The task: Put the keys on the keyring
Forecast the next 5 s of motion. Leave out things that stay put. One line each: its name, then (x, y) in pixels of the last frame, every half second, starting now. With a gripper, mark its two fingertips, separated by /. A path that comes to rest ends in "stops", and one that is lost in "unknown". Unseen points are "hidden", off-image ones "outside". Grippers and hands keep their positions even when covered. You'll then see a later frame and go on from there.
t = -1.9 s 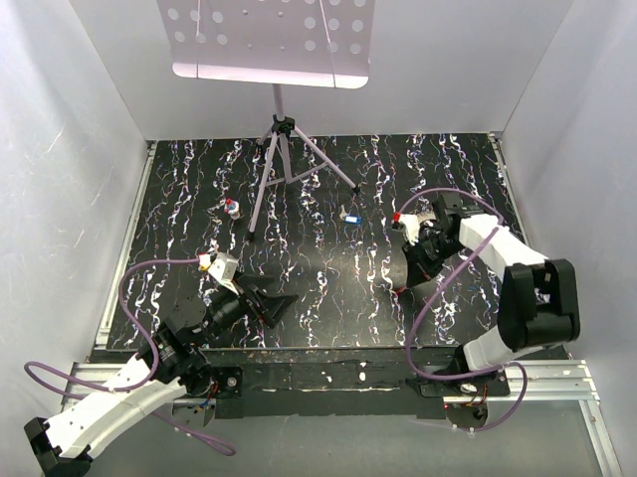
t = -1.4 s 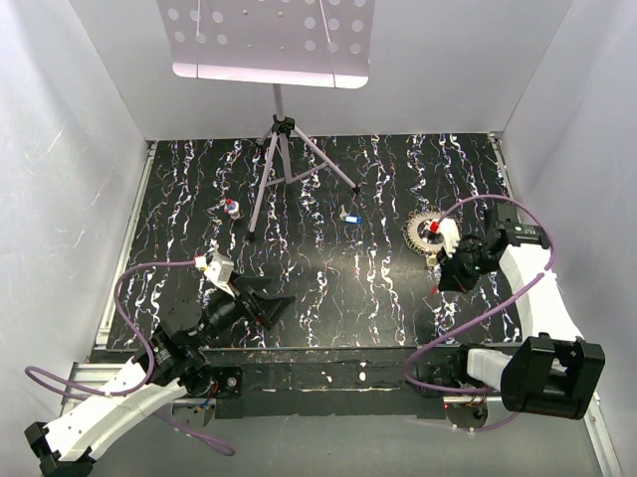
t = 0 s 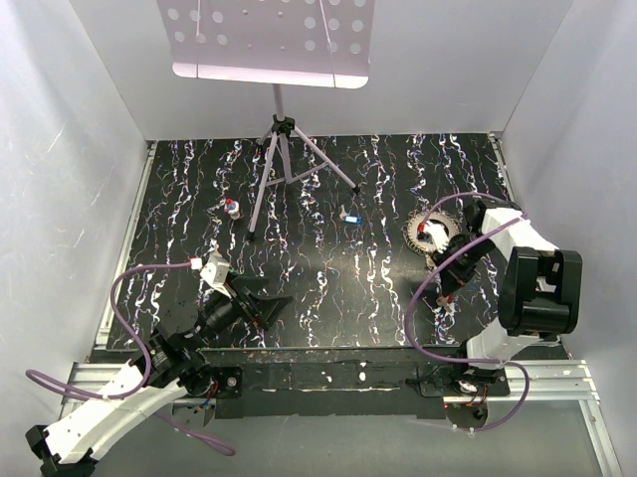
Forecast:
key with red tag: (446, 300) (434, 292) (425, 286) stops
robot's left gripper: (269, 278)/(292, 294) (270, 277)/(292, 293) (270, 277)/(293, 293) (270, 277)/(293, 293) (270, 277)/(293, 293) (270, 277)/(293, 293) (270, 278)/(293, 294) (268, 276)/(291, 292) (264, 256)/(294, 264) (257, 265)/(286, 278) (257, 259)/(286, 273)
robot's right gripper: (443, 295)/(443, 295) (428, 287)/(428, 287) (418, 284)/(418, 284) (413, 283)/(413, 283) (412, 283)/(412, 283) (411, 284)/(412, 283) (414, 274)/(416, 271) (418, 247)/(422, 243) (436, 212)/(443, 210) (453, 200)/(460, 202) (446, 199)/(452, 201)

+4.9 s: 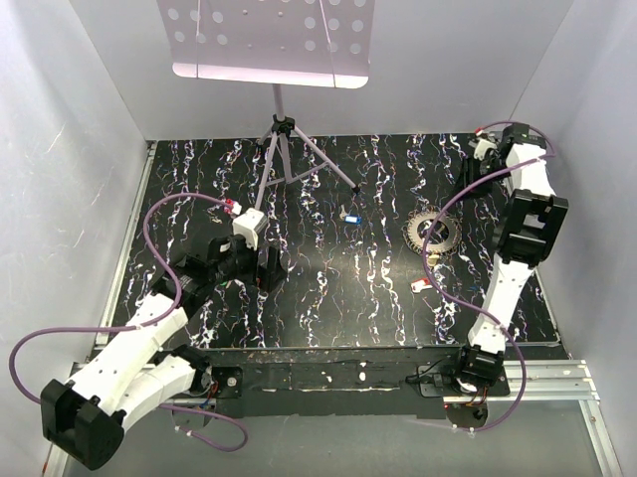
large metal keyring disc: (431, 233) (431, 233) (431, 233) (431, 233) (430, 233) (430, 233) (429, 233) (426, 229) (425, 221) (414, 204) (388, 206)
robot's left gripper: (258, 259)/(287, 273) (255, 258)/(284, 270) (255, 258)/(284, 270) (256, 258)/(285, 270) (255, 258)/(285, 270) (256, 258)/(285, 270) (256, 258)/(285, 270) (257, 257)/(285, 270) (257, 257)/(285, 269) (264, 252)/(290, 268) (281, 247)/(298, 268)
robot's right gripper: (449, 198)/(455, 200) (439, 206)/(445, 207) (437, 207)/(441, 208) (436, 202)/(440, 203) (436, 199)/(441, 200) (427, 208)/(432, 208) (428, 210)/(428, 210) (429, 207)/(429, 207) (431, 202)/(431, 202) (433, 165)/(433, 165) (372, 191)/(372, 191)

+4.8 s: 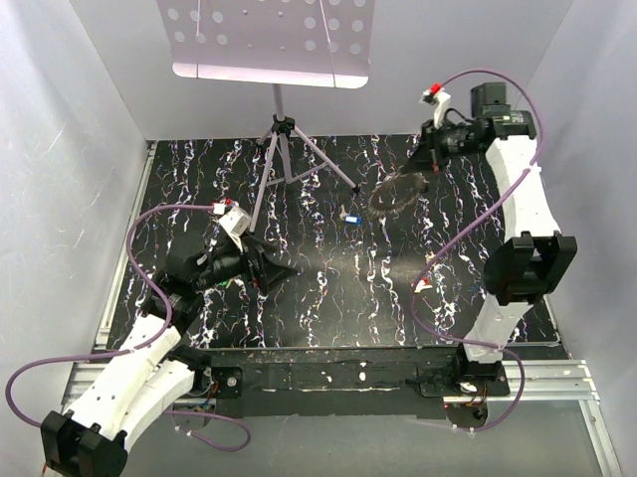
large metal keyring disc: (396, 194) (374, 229) (352, 263) (335, 289) (334, 296) (330, 296) (328, 295) (330, 292) (332, 289) (333, 291) (318, 289)
robot's left gripper: (277, 249)/(297, 269) (287, 249)/(298, 268) (296, 261)/(301, 270) (306, 253)/(312, 262) (317, 259)/(319, 274) (326, 266)/(327, 276) (329, 268)/(330, 275) (328, 272)/(328, 273) (322, 268)/(322, 270) (320, 268)/(321, 270) (317, 270)/(317, 271)
robot's right gripper: (401, 169)/(401, 169) (338, 242)/(338, 242) (332, 261)/(332, 261) (331, 263)/(331, 263) (331, 270)/(331, 270) (331, 270)/(331, 270) (331, 270)/(331, 270) (330, 270)/(330, 270) (330, 269)/(330, 269) (330, 269)/(330, 269) (333, 276)/(331, 271)

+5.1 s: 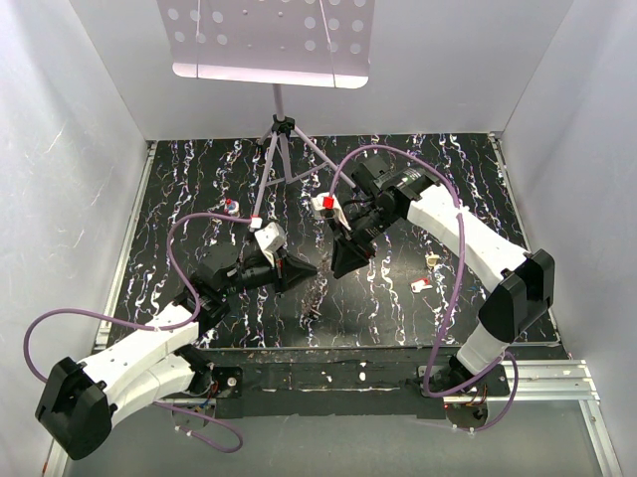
large metal keyring disc: (316, 288) (326, 292) (323, 289) (321, 294) (320, 295) (316, 296) (316, 297) (321, 302) (323, 307) stops
robot's left gripper: (316, 269)/(317, 271) (315, 269)/(316, 270) (315, 269)/(316, 270) (314, 269)/(315, 270) (314, 270)/(314, 272) (313, 272)/(313, 274) (313, 274)/(314, 275) (311, 270)/(319, 284) (304, 269)/(318, 292) (321, 279)/(326, 289) (323, 281)/(326, 287)
robot's right gripper: (333, 276)/(331, 271) (331, 274)/(329, 267) (323, 266)/(321, 258) (314, 272)/(312, 267) (315, 270)/(315, 269) (317, 274)/(317, 273) (318, 276)/(318, 276) (324, 284)/(324, 284) (327, 284)/(327, 284) stops

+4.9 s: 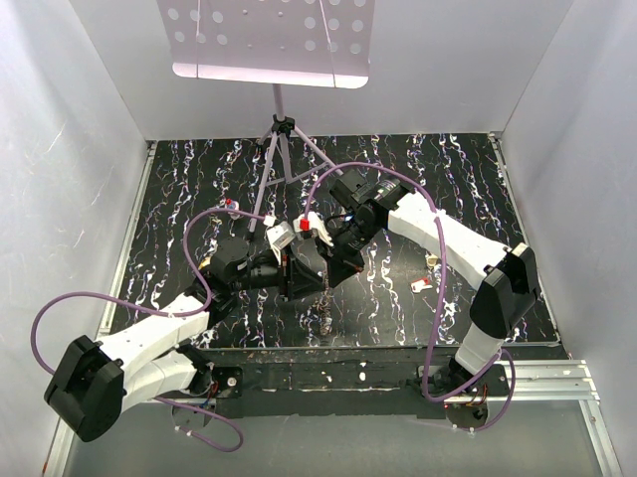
large metal keyring disc: (324, 308) (323, 309) (323, 309) (323, 309) (322, 309) (323, 309) (326, 310) (317, 297) (323, 298) (321, 296) (318, 294)
robot's left gripper: (323, 281)/(326, 287) (323, 279)/(327, 286) (325, 279)/(328, 286) (322, 280)/(325, 288) (322, 281)/(325, 289) (323, 283)/(325, 288) (325, 287)/(326, 288) (315, 278)/(316, 279) stops
robot's right gripper: (329, 286)/(329, 286) (329, 287)/(329, 287) (328, 288)/(328, 288) (327, 288)/(327, 288) (327, 289)/(327, 289) (326, 289)/(326, 289) (327, 287)/(327, 287) (327, 279)/(326, 274) (327, 275)/(324, 268) (323, 282)/(320, 274) (324, 283)/(321, 274)

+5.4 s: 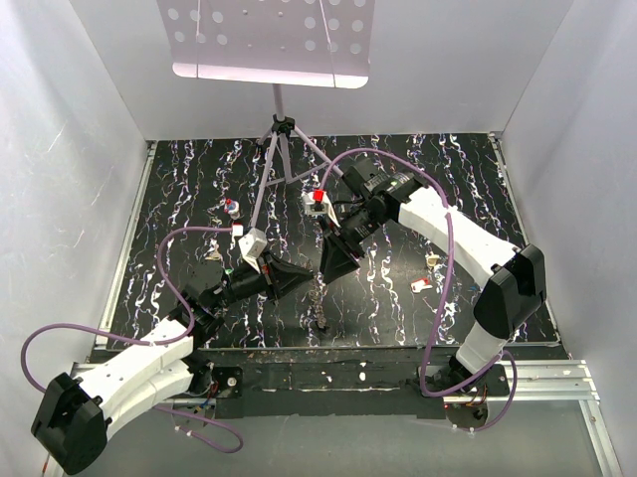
robot's left gripper: (312, 273)/(313, 274) (311, 272)/(312, 273) (309, 272)/(309, 273) (308, 274)/(309, 275) (309, 265)/(310, 266) (315, 261)/(316, 262) (315, 259)/(315, 261) (312, 259)/(313, 261) (313, 260)/(313, 261) (311, 261)/(312, 263) (295, 252)/(309, 283)
robot's right gripper: (323, 282)/(320, 273) (321, 288)/(318, 282) (319, 295)/(315, 287) (334, 260)/(331, 230) (339, 274)/(329, 248) (326, 267)/(319, 251) (321, 269)/(317, 260) (319, 268)/(316, 262) (316, 267)/(314, 263) (314, 265)/(314, 265) (336, 275)/(336, 275)

